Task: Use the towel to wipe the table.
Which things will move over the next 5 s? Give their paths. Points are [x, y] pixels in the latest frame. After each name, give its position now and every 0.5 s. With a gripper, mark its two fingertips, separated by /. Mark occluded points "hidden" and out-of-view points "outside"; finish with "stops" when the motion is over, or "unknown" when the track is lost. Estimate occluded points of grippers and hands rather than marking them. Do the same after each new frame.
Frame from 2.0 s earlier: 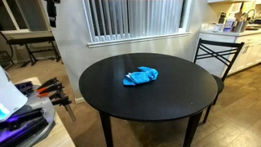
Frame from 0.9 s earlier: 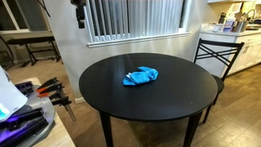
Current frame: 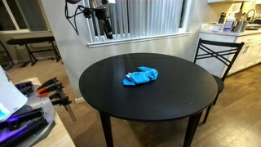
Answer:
blue towel: [141, 76] [141, 76] [141, 76] [141, 76] [141, 76] [141, 76] [141, 77] [137, 74] [125, 71] [112, 75] [112, 84]
gripper: [111, 39]/[109, 39] [112, 38]/[110, 38] [123, 52]/[121, 50] [134, 67]/[132, 64] [138, 75]/[137, 70] [143, 77]/[141, 73] [143, 79]/[142, 76] [139, 75]/[139, 75] [126, 72]/[126, 71] [113, 74]/[113, 74] [114, 83]/[114, 83]

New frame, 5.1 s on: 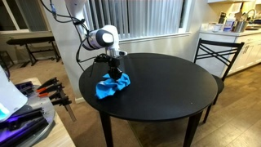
blue towel: [112, 86] [122, 93] [118, 90] [110, 82] [98, 73] [102, 67] [118, 65] [135, 62] [158, 69] [171, 76] [175, 82]
gripper: [116, 85]/[115, 85] [127, 94]/[126, 94] [121, 91]/[120, 91] [113, 82]/[111, 83] [99, 75]/[98, 75] [103, 68]/[102, 68] [115, 63]/[115, 62] [136, 60]/[136, 60] [163, 66]/[163, 65] [178, 78]/[177, 78] [180, 86]/[179, 86]

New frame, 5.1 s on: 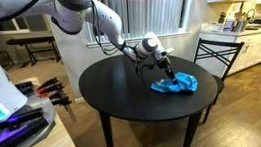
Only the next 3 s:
blue towel: [176, 84] [159, 72] [144, 66] [140, 65] [145, 68] [147, 71] [148, 72]
gripper: [177, 84]/[177, 84] [156, 72]/[155, 72] [139, 66]/[138, 66] [136, 65]/[136, 65] [145, 69]/[145, 69] [147, 73]/[147, 73] [140, 70]/[138, 69]

